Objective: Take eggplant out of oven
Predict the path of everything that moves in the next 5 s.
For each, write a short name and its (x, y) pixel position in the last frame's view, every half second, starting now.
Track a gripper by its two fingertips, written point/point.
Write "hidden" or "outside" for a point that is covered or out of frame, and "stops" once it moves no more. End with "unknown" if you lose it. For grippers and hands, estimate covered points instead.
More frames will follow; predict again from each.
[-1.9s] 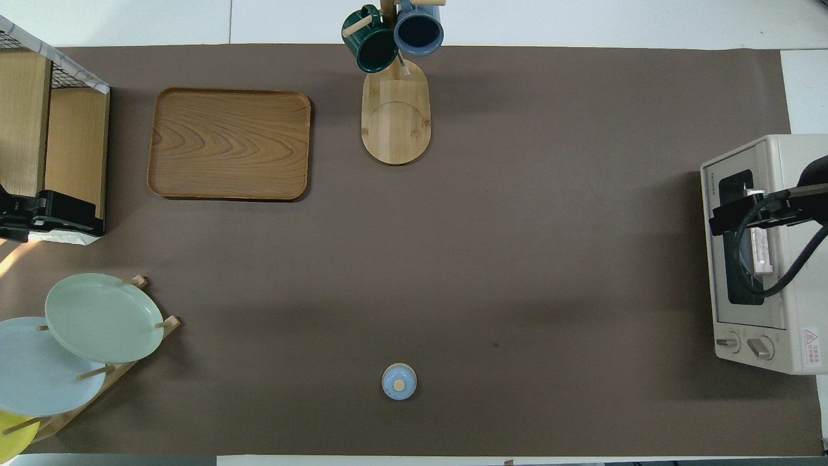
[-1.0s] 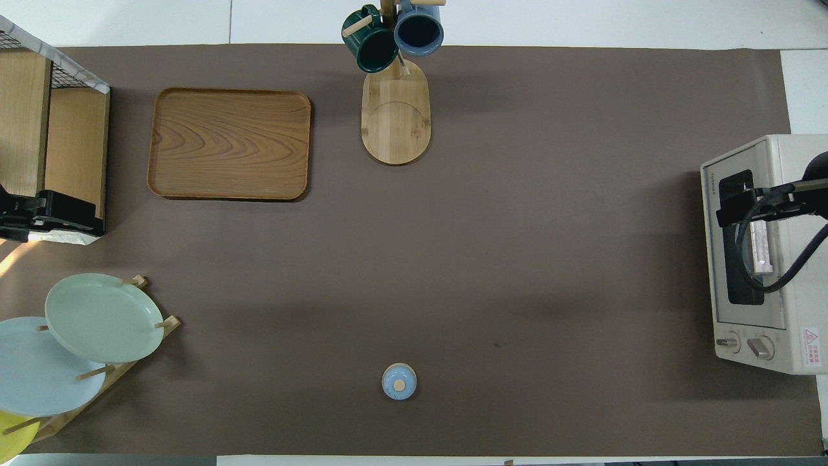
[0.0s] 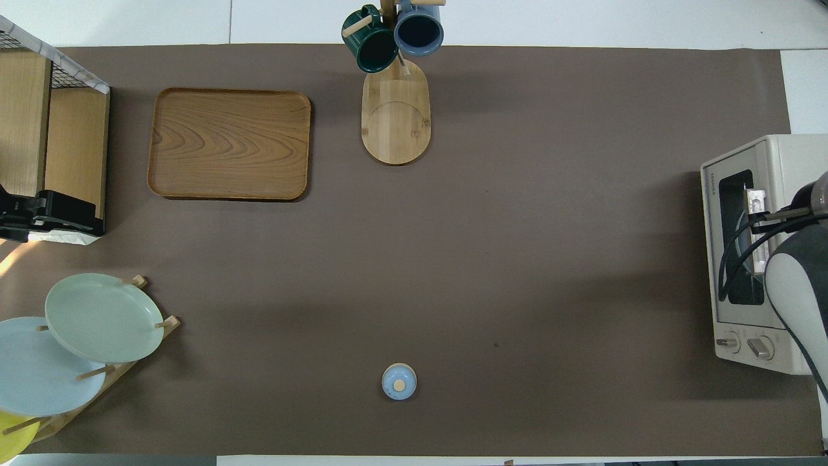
toaster oven door: (743, 238) (743, 238) (736, 238) (708, 240) (682, 241) (672, 243) stops
light blue plate: hidden hidden hidden hidden (745, 241) (745, 241) hidden (745, 241) (734, 236) (702, 226) (583, 232)
robot's right gripper: (774, 226)/(773, 226) (767, 228)/(766, 229) (756, 232)/(755, 232) (690, 233)/(689, 233) (637, 229)/(636, 229) (617, 227)/(617, 227) (621, 220)/(615, 220) (705, 228)/(665, 229) (692, 237)/(667, 238) (671, 234)/(670, 234) (542, 228)/(541, 228)

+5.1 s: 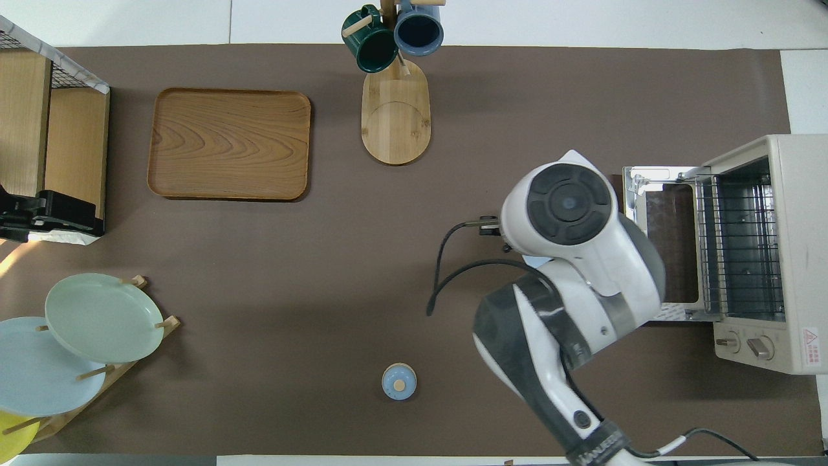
toaster oven door: (670, 243) (670, 243) (670, 243) (670, 243) (670, 243) (670, 243) (682, 242) (705, 239) (728, 238) (740, 238) (743, 238)
light blue plate: (564, 233) (435, 241) (411, 231) stops
purple eggplant: hidden (452, 249) (428, 239) hidden (402, 229) (402, 229) hidden hidden hidden hidden (380, 213)
robot's left gripper: (93, 227)/(23, 233) (93, 227)/(23, 233) (96, 227)/(25, 233) (99, 227)/(29, 233) (157, 227)/(89, 224) (301, 232)/(243, 230) (381, 225)/(331, 223) (424, 230)/(378, 228) (435, 240)/(391, 236) (420, 236)/(397, 234) (405, 222)/(391, 222)
robot's right gripper: (521, 230)/(520, 230) (388, 238)/(386, 238) (367, 223)/(360, 222) (409, 211)/(388, 207) (536, 221)/(536, 221) (598, 237)/(597, 237) (614, 235)/(613, 235) (656, 226)/(656, 226) (725, 218)/(723, 218) (765, 222)/(756, 223) (770, 199)/(715, 206)

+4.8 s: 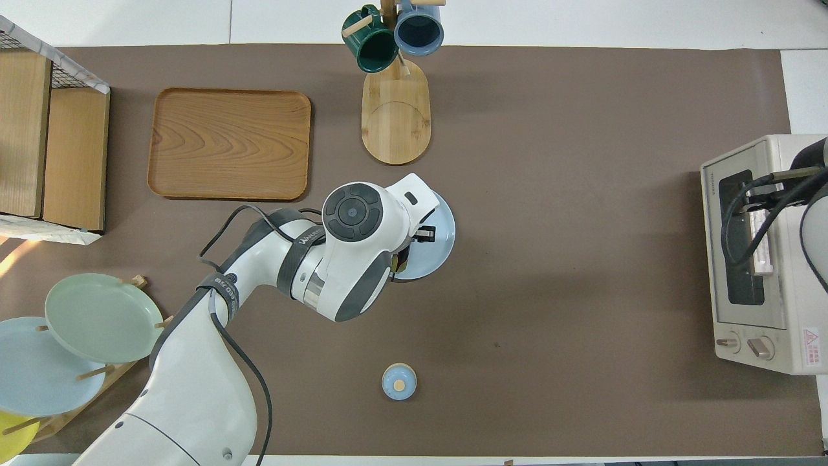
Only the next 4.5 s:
purple eggplant: (405, 229) (341, 189) (227, 152) (215, 135) stops
robot's left gripper: (411, 232)/(397, 231) (359, 190)/(344, 191) (230, 154)/(215, 155) (228, 136)/(215, 137) (226, 135)/(213, 136) (233, 130)/(192, 134) (163, 125)/(108, 132) (93, 170)/(24, 178) (91, 226)/(20, 234) (97, 222)/(27, 230)
robot's right gripper: (770, 203)/(735, 208) (764, 197)/(697, 206) (767, 201)/(700, 210) (779, 212)/(710, 220) (785, 212)/(715, 220) (797, 213)/(725, 220) (789, 214)/(719, 221) stops

